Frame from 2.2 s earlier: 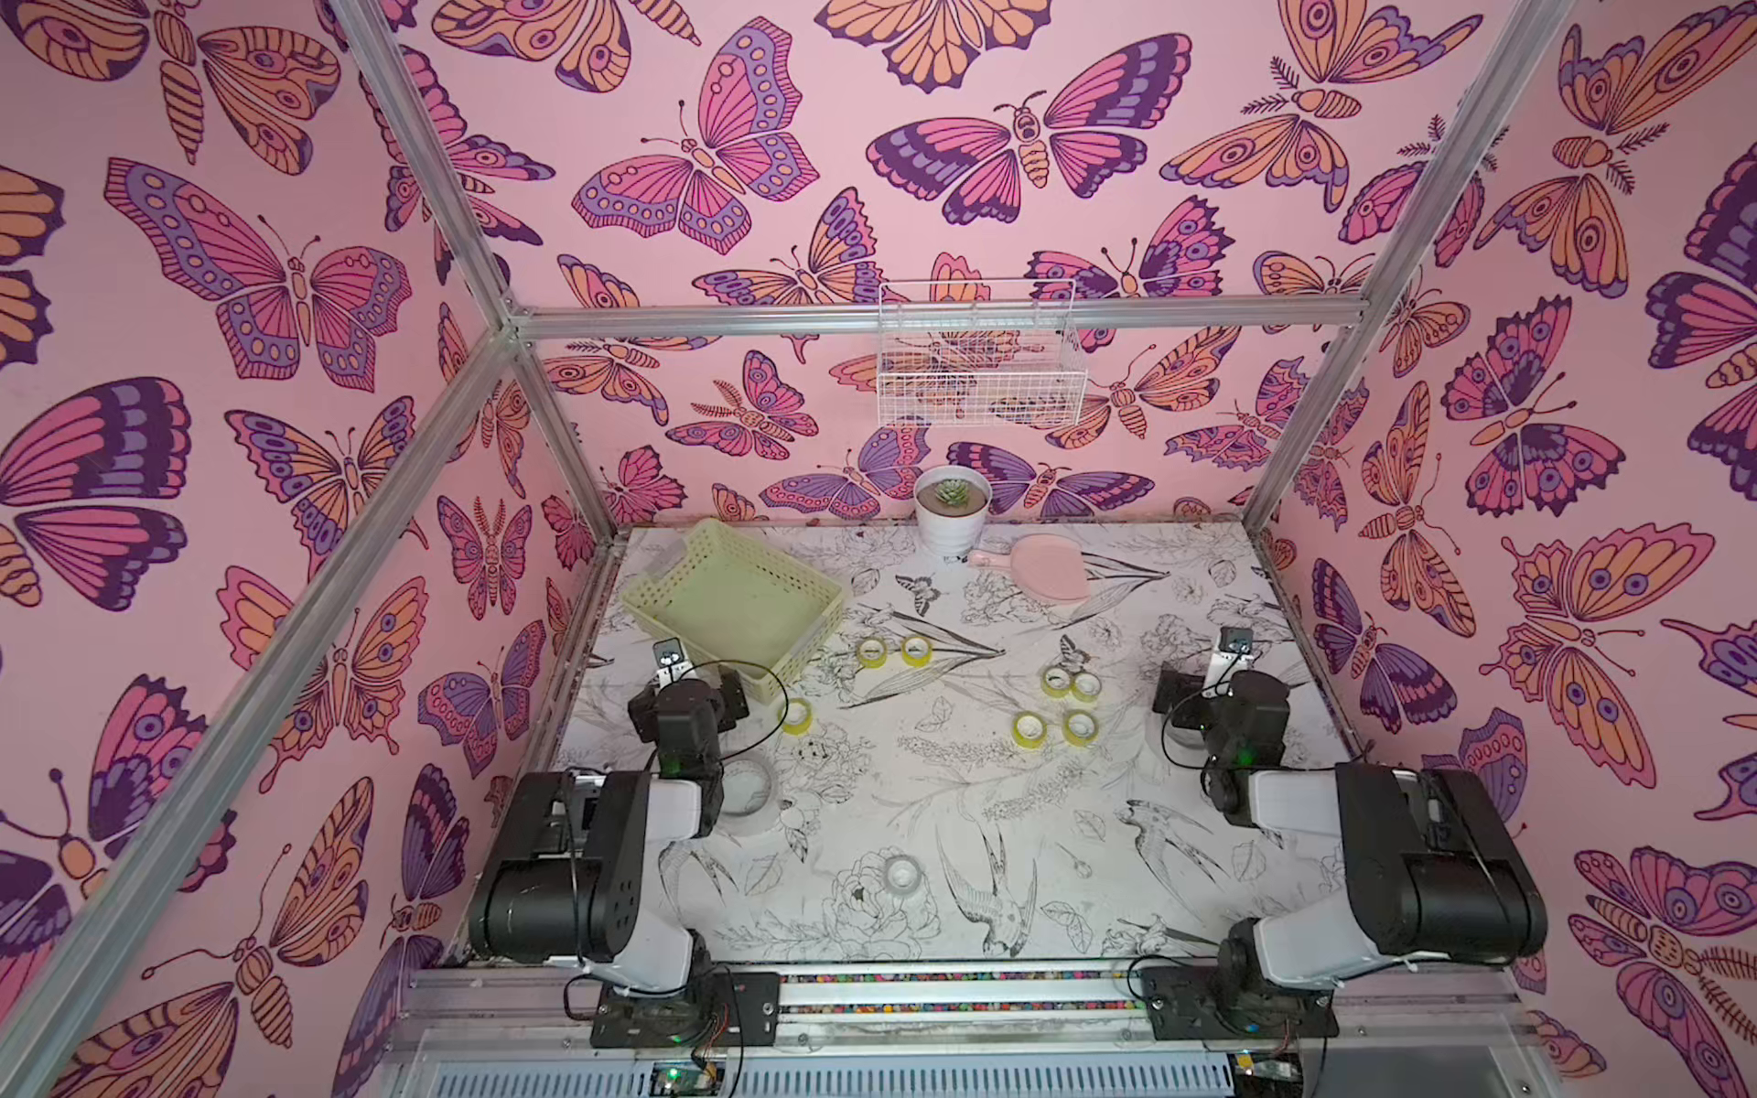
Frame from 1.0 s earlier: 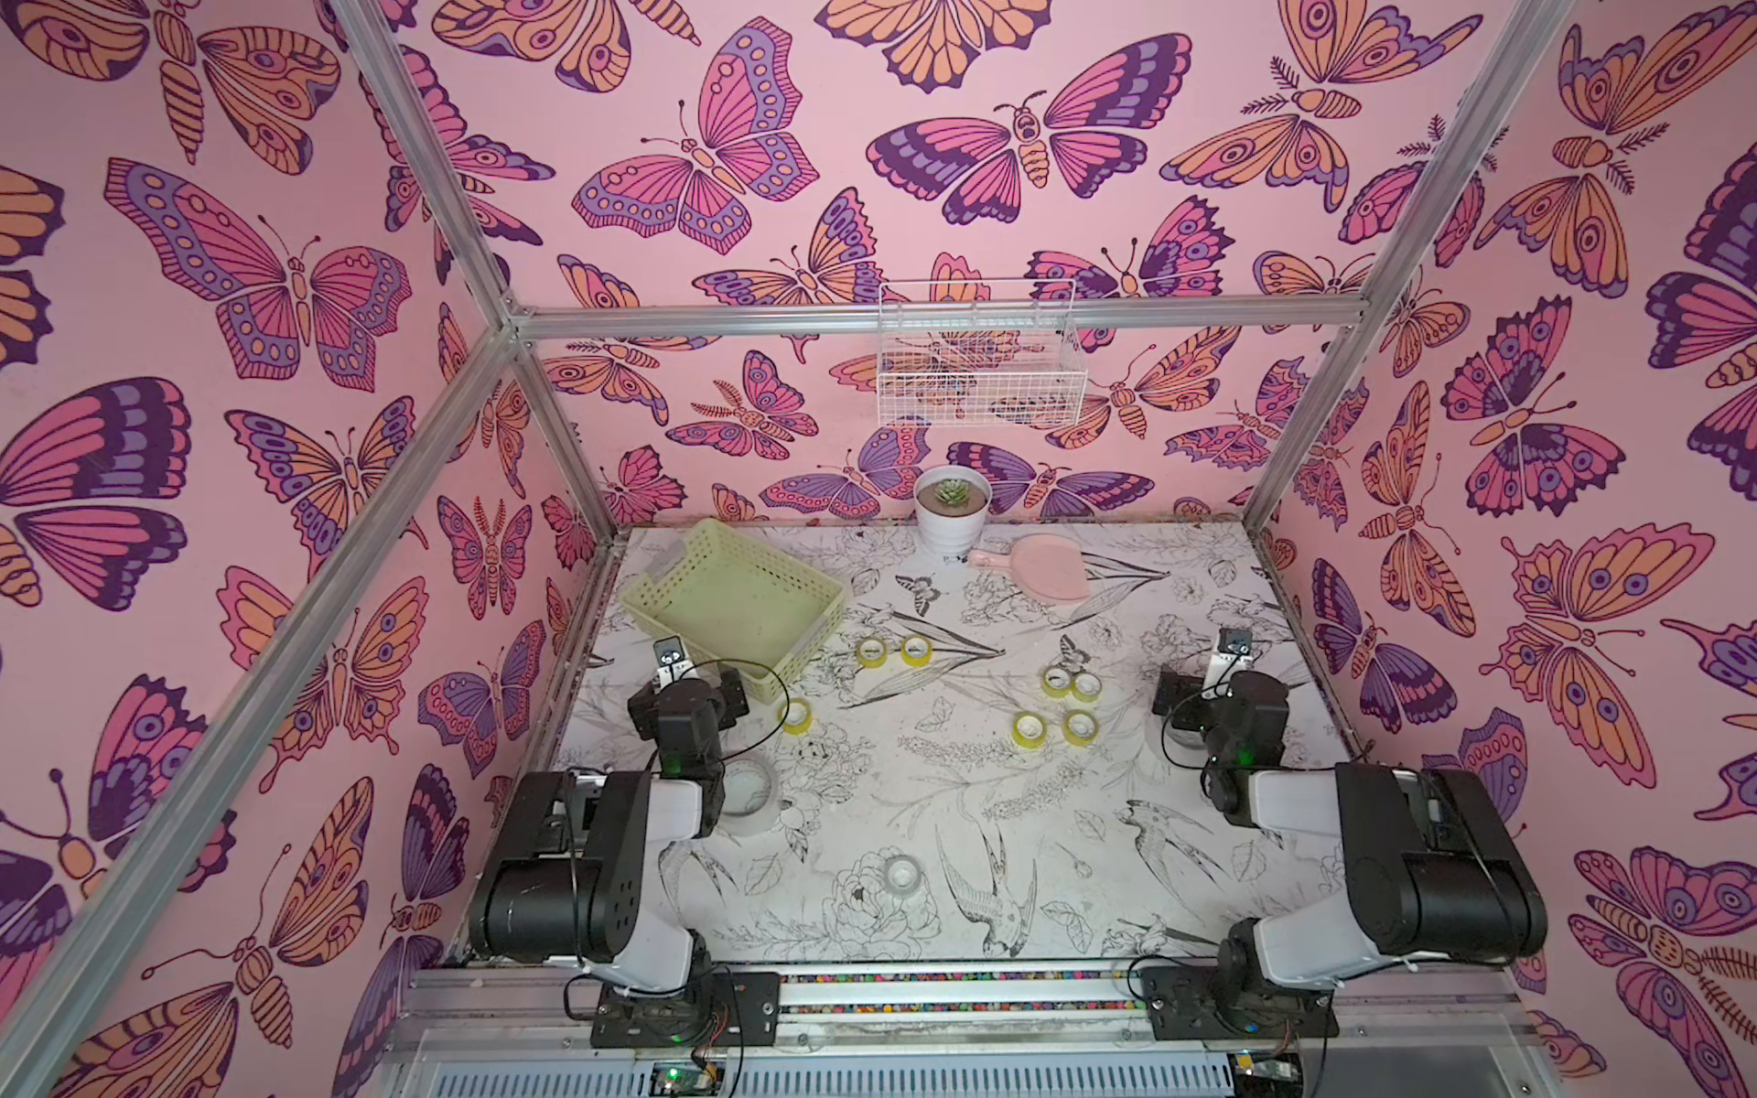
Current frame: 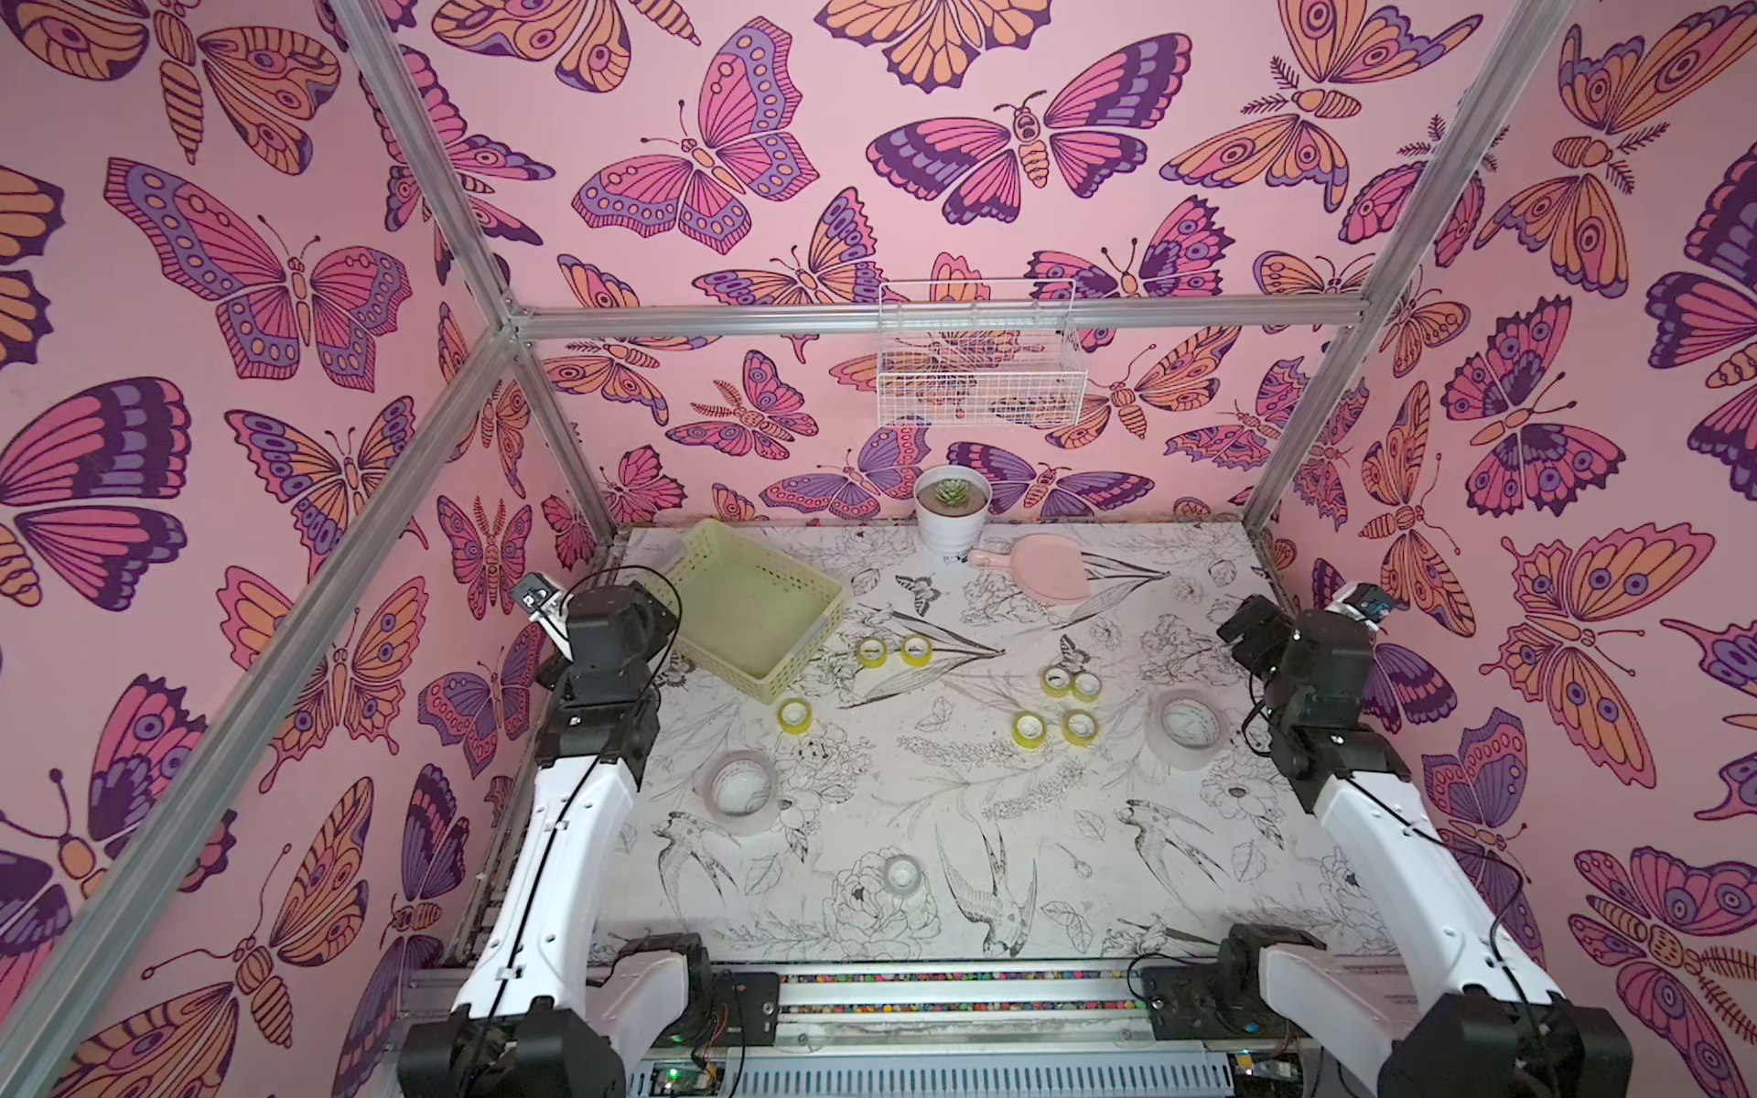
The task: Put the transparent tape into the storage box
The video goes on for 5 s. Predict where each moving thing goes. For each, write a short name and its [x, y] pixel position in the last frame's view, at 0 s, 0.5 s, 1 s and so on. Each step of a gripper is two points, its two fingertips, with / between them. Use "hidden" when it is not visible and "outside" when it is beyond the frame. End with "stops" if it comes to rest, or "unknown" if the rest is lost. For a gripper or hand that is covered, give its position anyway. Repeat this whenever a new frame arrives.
green storage basket: [736, 607] [736, 607] [735, 607] [734, 607] [733, 607] [729, 602] [732, 594] [789, 580] [834, 580] [872, 623] [902, 660]
small yellowish tape roll: [870, 651] [870, 651] [870, 651] [870, 651] [870, 651] [870, 651] [870, 651] [870, 651] [875, 658] [890, 707] [903, 752]
small yellowish tape roll: [914, 651] [914, 651] [914, 651] [914, 651] [914, 651] [914, 651] [914, 651] [914, 651] [917, 655] [937, 700] [958, 744]
robot's left gripper: [572, 650]/[633, 594] [670, 695]/[734, 652] [689, 709]/[753, 670] [740, 626]/[790, 616] [787, 631]/[830, 634] [796, 652]/[813, 655] [825, 598]/[834, 598] [888, 574]/[897, 572] [924, 575]/[932, 573] [976, 621]/[986, 618] [1007, 668]/[1016, 664]
robot's right gripper: [1248, 600]/[1308, 649] [1173, 620]/[1231, 661] [1118, 648]/[1178, 680] [1081, 676]/[1143, 702] [1088, 671]/[1153, 698] [1089, 674]/[1154, 699] [1093, 672]/[1158, 698] [1099, 674]/[1165, 700] [1098, 685]/[1165, 709] [1096, 694]/[1163, 718] [1096, 699]/[1163, 724]

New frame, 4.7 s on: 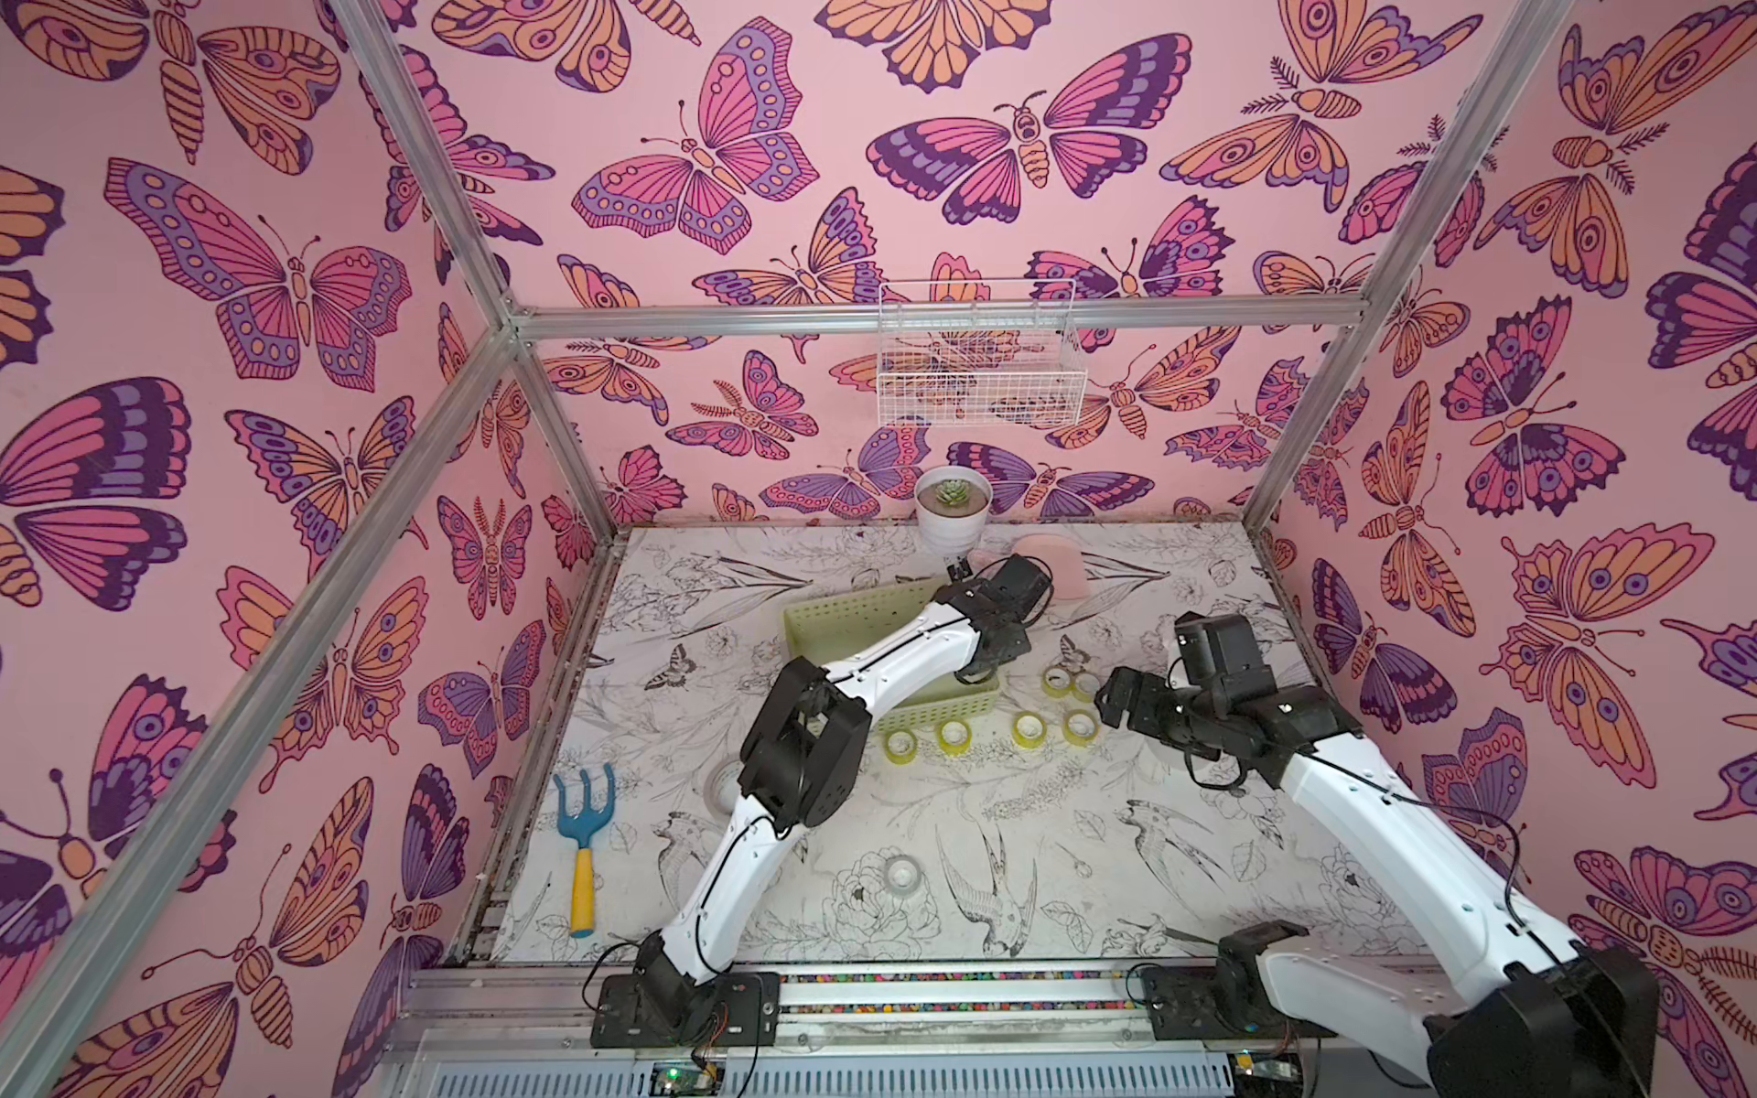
large transparent tape roll: [741, 788] [741, 788] [741, 788] hidden [741, 788] [741, 788] [741, 789] [741, 804] [768, 741] [835, 642] [862, 664]
robot's left gripper: [991, 655]/[1000, 651] [1016, 663]/[1026, 660] [1004, 667]/[1066, 650] [954, 632]/[1024, 616] [781, 700]/[845, 665] [676, 819]/[720, 767] [690, 832]/[723, 798] [709, 827]/[716, 820] [698, 753]/[706, 747] [798, 643]/[808, 640] [831, 672]/[840, 670]
robot's right gripper: [1095, 699]/[1162, 723] [1103, 700]/[1170, 726] [1106, 701]/[1173, 727] [1093, 699]/[1160, 722] [959, 692]/[1019, 682] [899, 711]/[954, 689] [891, 712]/[945, 688] [894, 708]/[949, 684] [900, 704]/[957, 680] [936, 697]/[998, 674] [961, 701]/[1026, 679]

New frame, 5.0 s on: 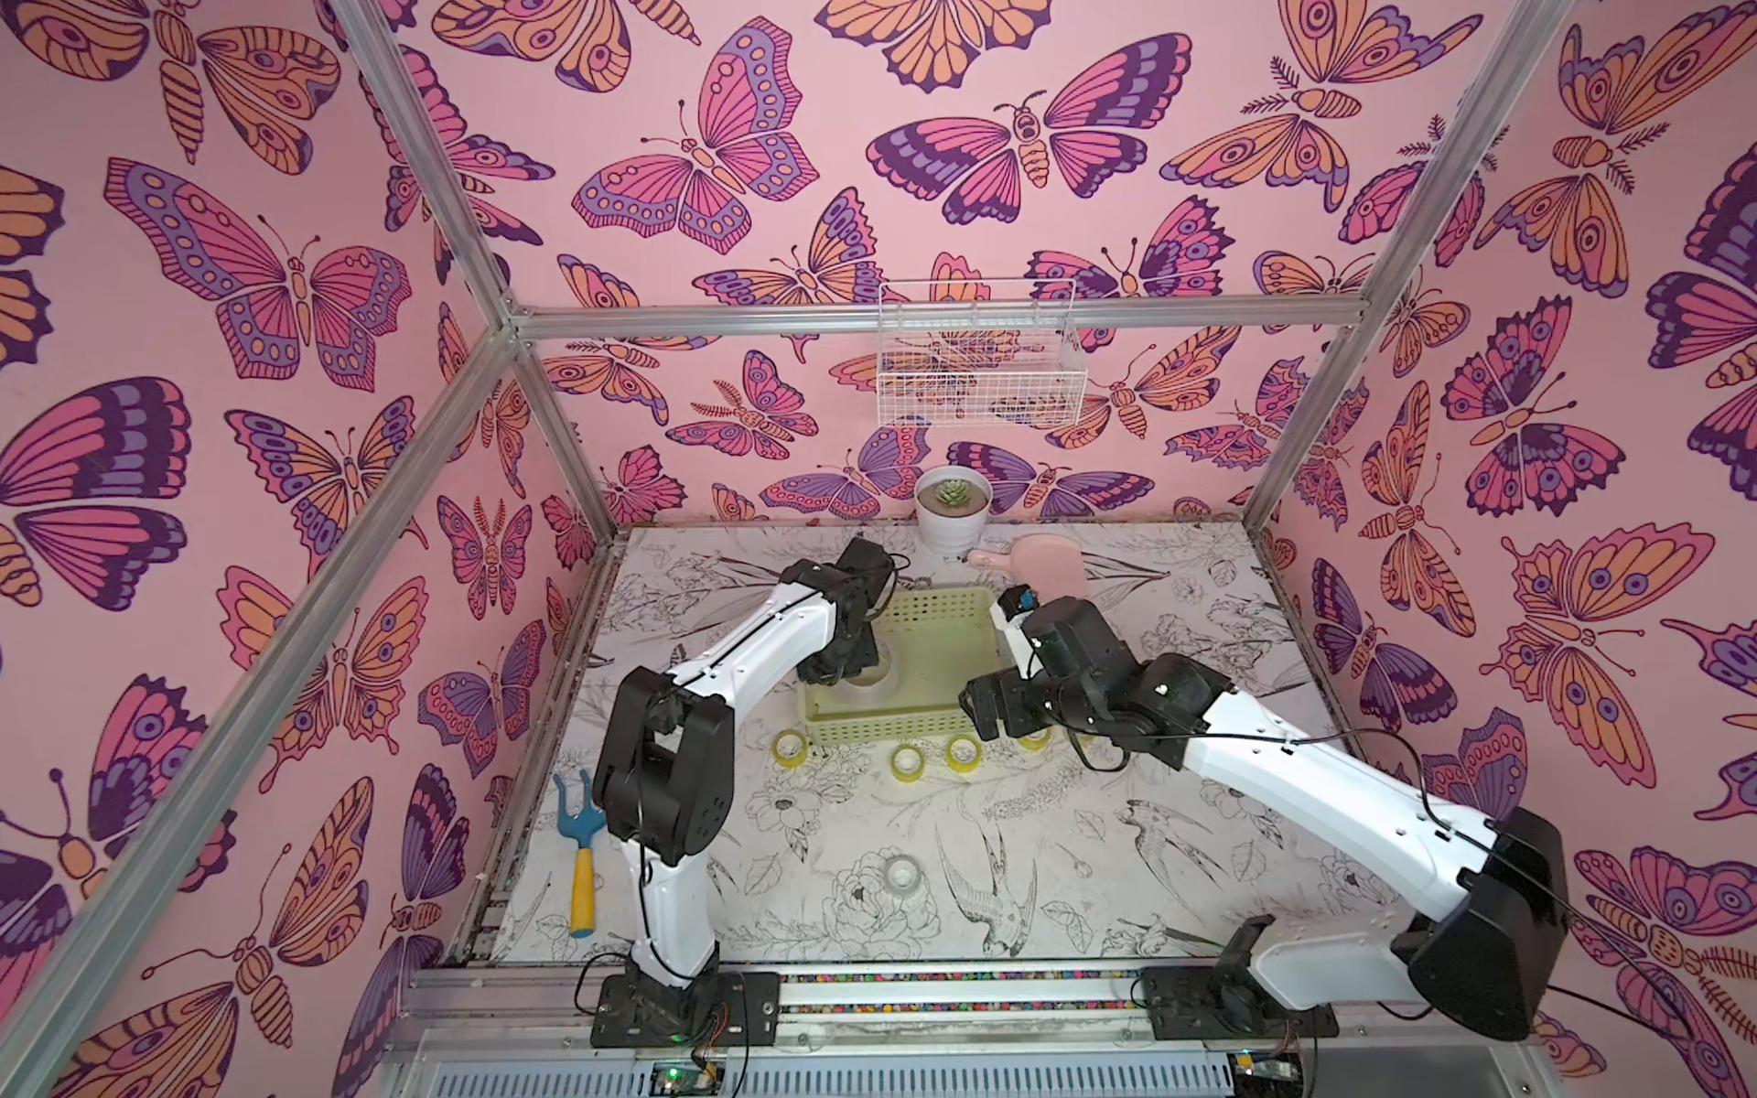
large transparent tape roll: [862, 664] [841, 687] stops
large transparent tape roll: hidden hidden hidden hidden [1186, 725] [1186, 723] [1188, 724] [1175, 691] [1058, 656] [951, 653] [920, 674]
robot's left gripper: [831, 672]/[840, 670] [819, 698]/[830, 697] [801, 691]/[855, 681] [861, 650]/[933, 640] [936, 648]/[1008, 645] [942, 652]/[1013, 649] [932, 651]/[1004, 649] [914, 644]/[987, 640] [833, 651]/[906, 633] [773, 673]/[845, 646] [757, 685]/[830, 657]
robot's right gripper: [961, 701]/[1026, 679] [963, 700]/[1028, 679] [976, 689]/[1045, 674] [1109, 677]/[1179, 698] [1212, 732]/[1267, 766] [1203, 740]/[1237, 765] [1211, 749]/[1216, 752] [1214, 720]/[1223, 725] [1086, 646]/[1095, 648] [977, 653]/[985, 652] [941, 681]/[949, 680]

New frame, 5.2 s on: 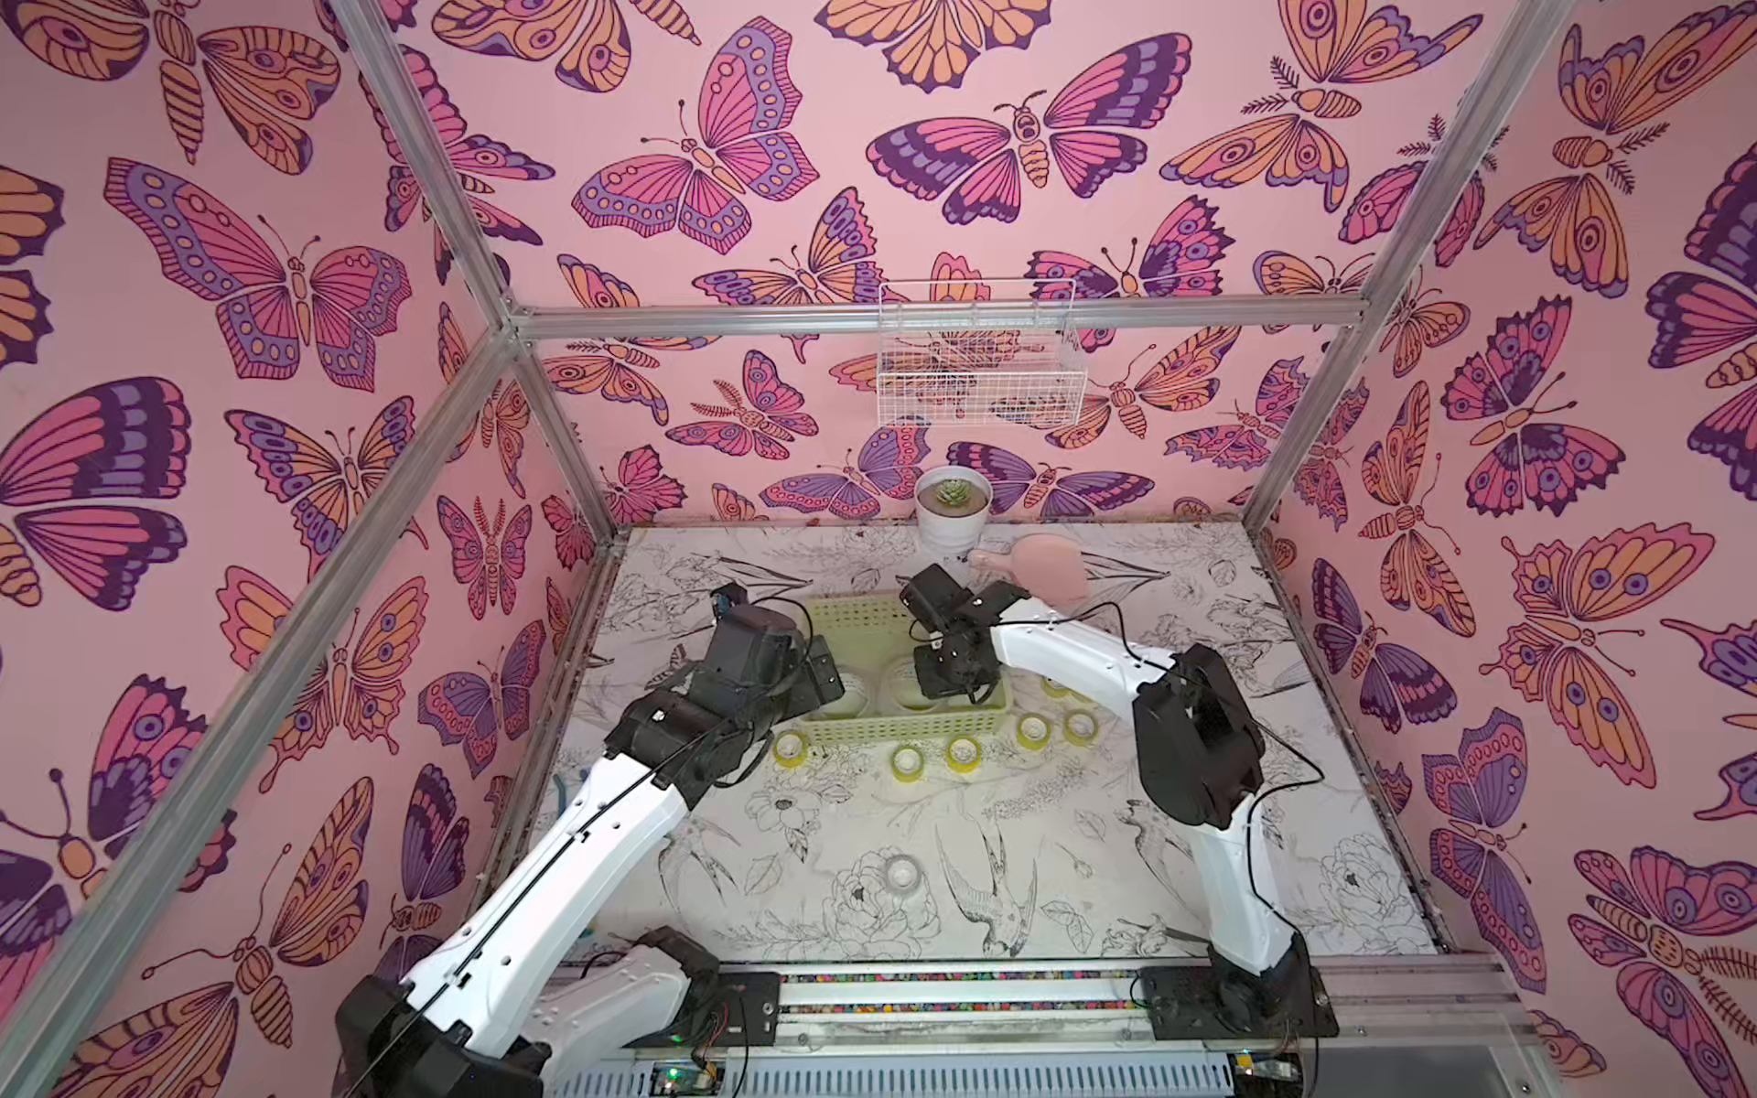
small yellowish tape roll: [1079, 727] [1079, 727] [1079, 727] [1079, 727] [1079, 727] [1080, 729] [1075, 708] [1060, 653] hidden hidden hidden
robot's left gripper: [757, 686]/[829, 658] [770, 680]/[842, 656] [829, 663]/[899, 647] [893, 657]/[962, 651] [902, 658]/[971, 653] [901, 659]/[971, 653] [900, 658]/[970, 652] [882, 656]/[953, 650] [837, 667]/[909, 656] [822, 674]/[894, 662] [835, 683]/[905, 671]
robot's right gripper: [936, 687]/[947, 685] [922, 670]/[960, 664] [981, 648]/[1053, 646] [1087, 696]/[1120, 704] [1090, 719]/[1111, 726] [1086, 730]/[1103, 735] [1092, 732]/[1102, 735] [1066, 652]/[1077, 654] [974, 650]/[984, 649] [973, 686]/[983, 685] [971, 701]/[981, 699]

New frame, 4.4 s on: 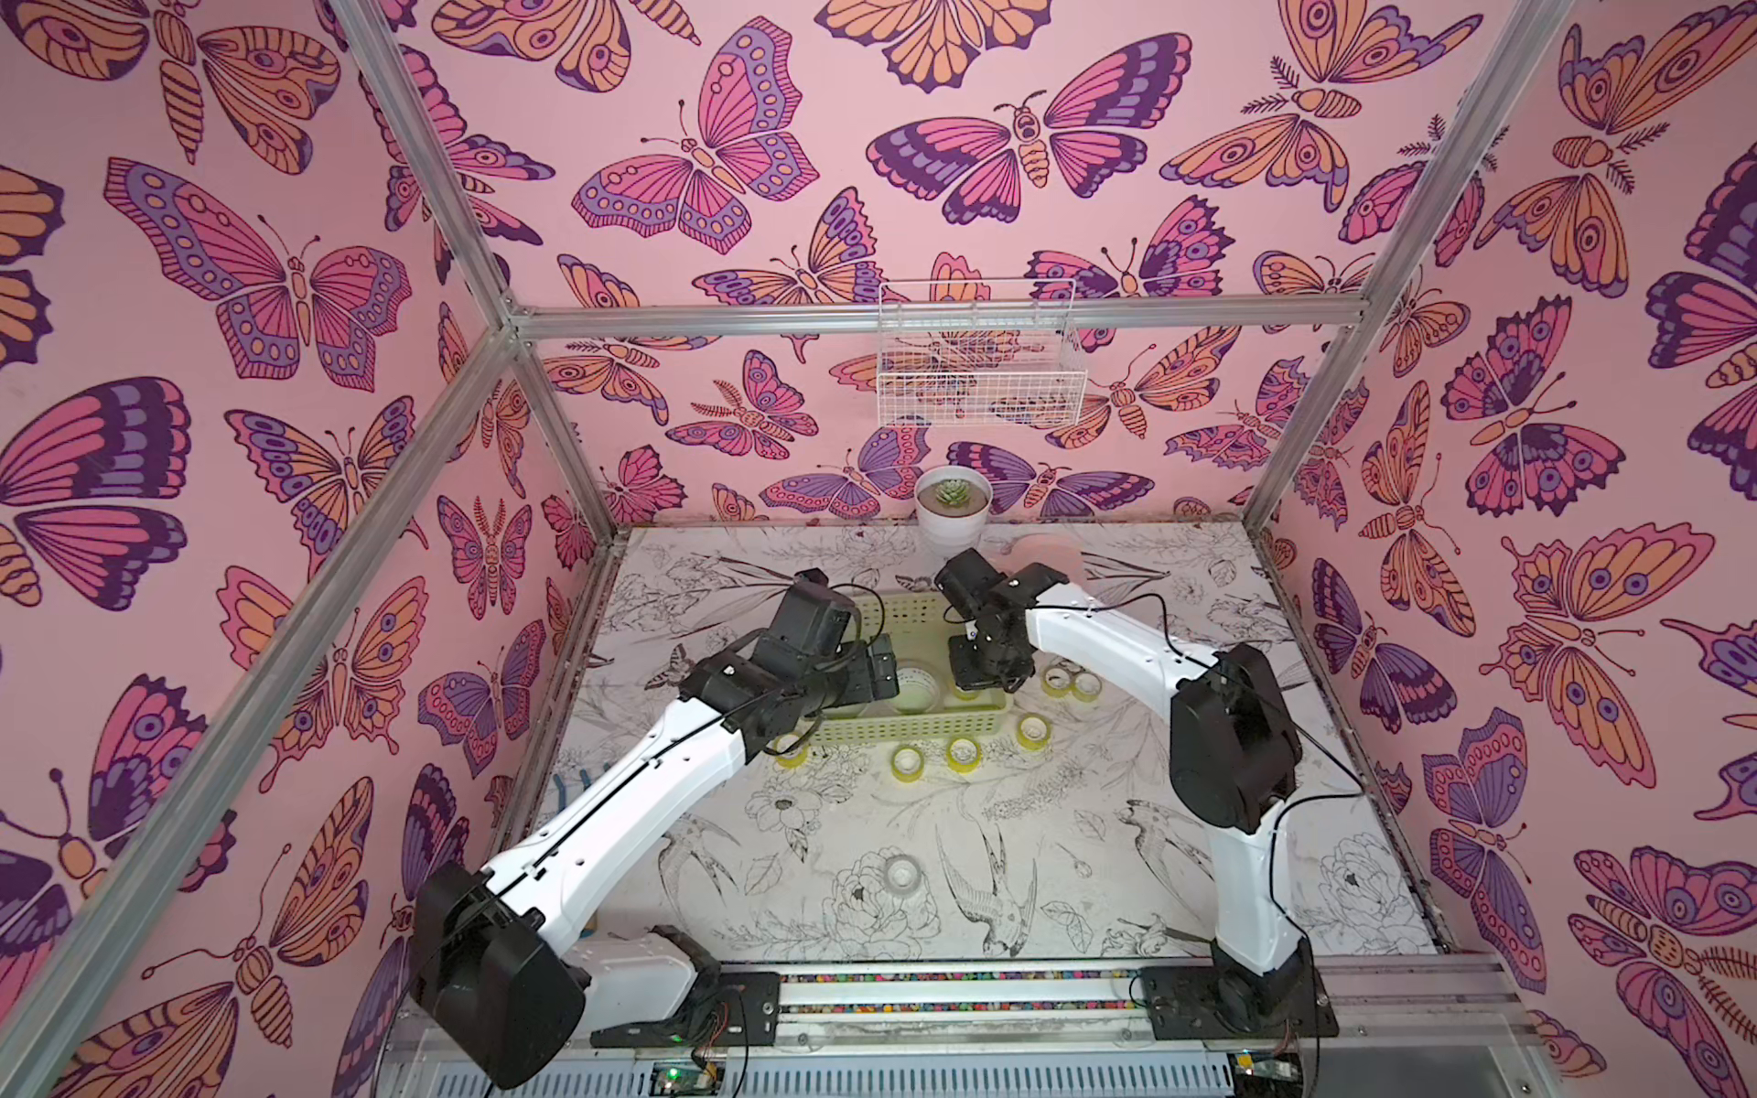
robot's left gripper: [821, 674]/[893, 661] [833, 680]/[904, 669] [835, 683]/[905, 672] [835, 683]/[905, 672] [849, 687]/[919, 679] [900, 676]/[971, 673] [946, 662]/[1016, 662] [951, 660]/[1022, 661] [950, 660]/[1021, 661] [948, 660]/[1019, 660] [920, 663]/[992, 662]
robot's right gripper: [972, 682]/[982, 681] [972, 699]/[982, 698] [965, 701]/[986, 699] [959, 669]/[1001, 665] [986, 655]/[1054, 656] [1063, 677]/[1134, 689] [1100, 692]/[1147, 705] [1094, 679]/[1128, 688] [1089, 689]/[1117, 697] [1103, 692]/[1107, 693] [1089, 652]/[1096, 653]

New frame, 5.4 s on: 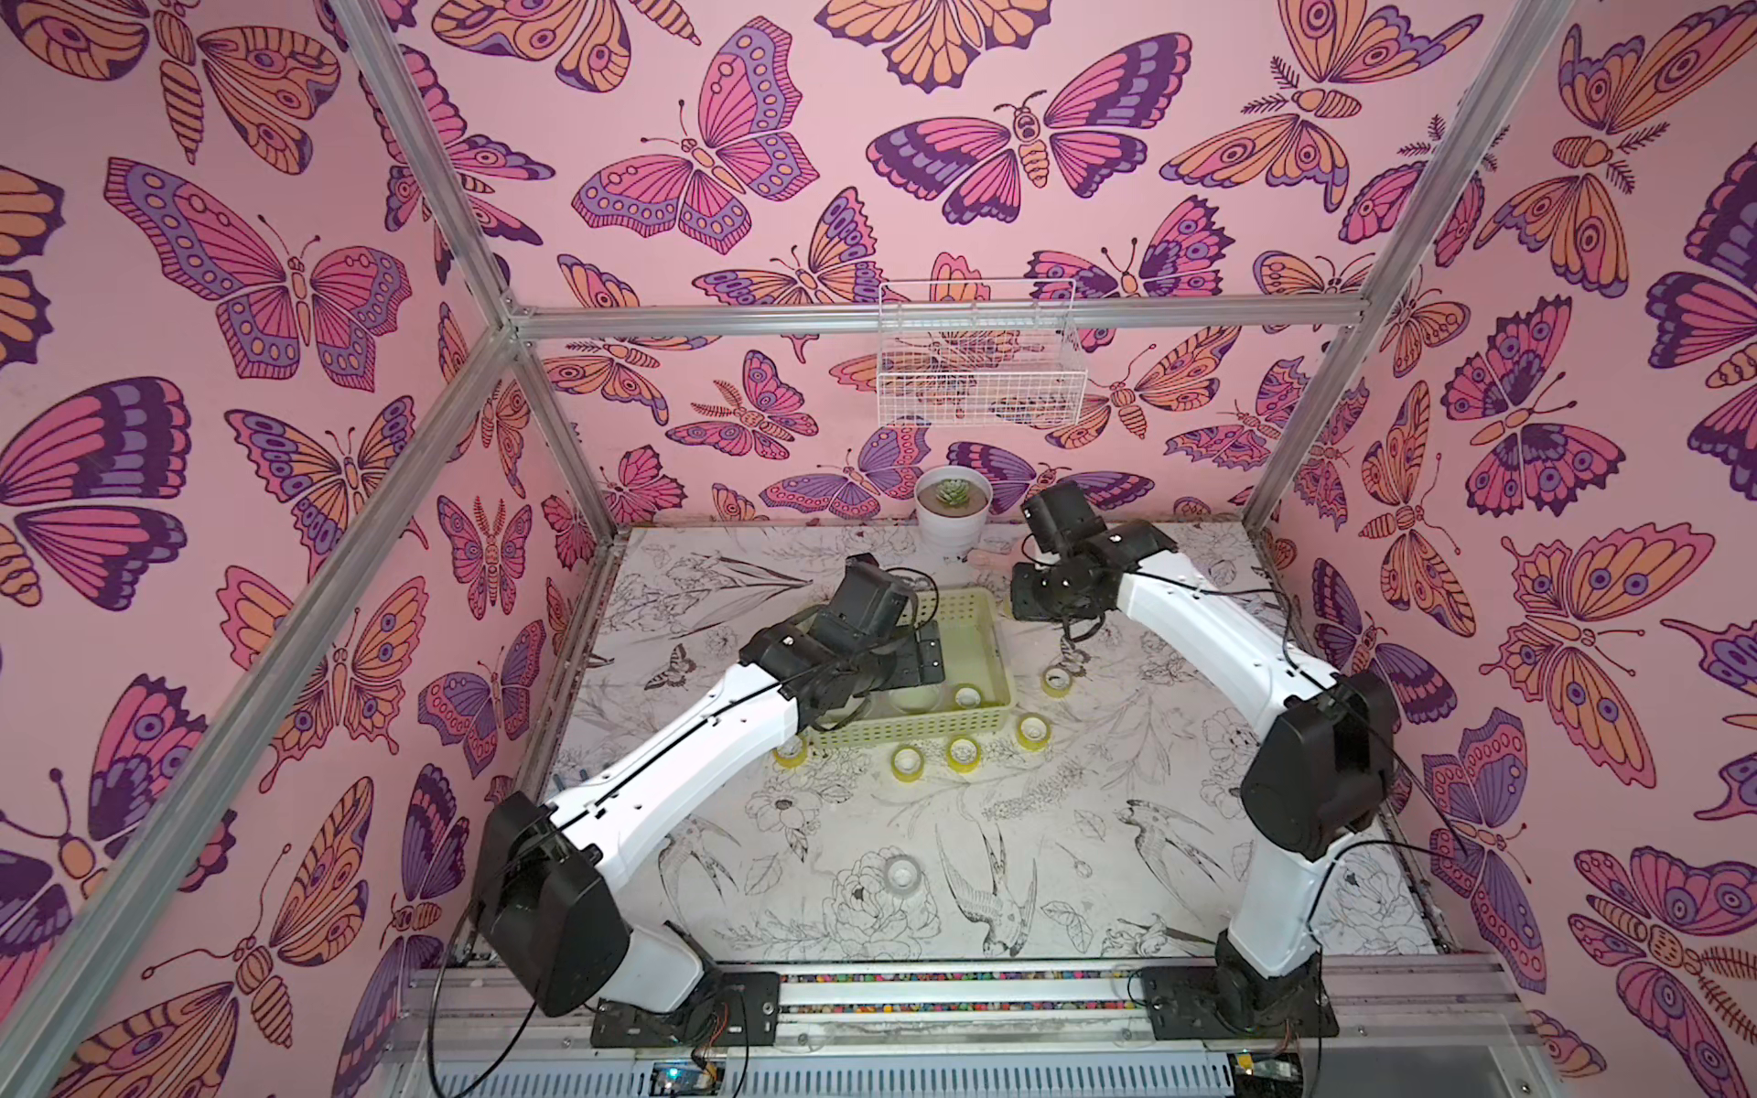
robot's left gripper: [866, 660]/[938, 651] [836, 674]/[909, 660] [825, 680]/[899, 665] [824, 683]/[898, 668] [824, 683]/[898, 668] [824, 684]/[898, 668] [825, 684]/[899, 668] [847, 688]/[919, 675] [907, 670]/[978, 666] stops
robot's right gripper: [1026, 606]/[1032, 606] [971, 638]/[977, 637] [976, 654]/[982, 655] [972, 666]/[978, 667] [973, 676]/[981, 677] [969, 671]/[989, 672] [965, 618]/[1022, 623] [1022, 642]/[1093, 649] [1062, 666]/[1122, 678] [1069, 682]/[1097, 690] [1062, 680]/[1089, 688]

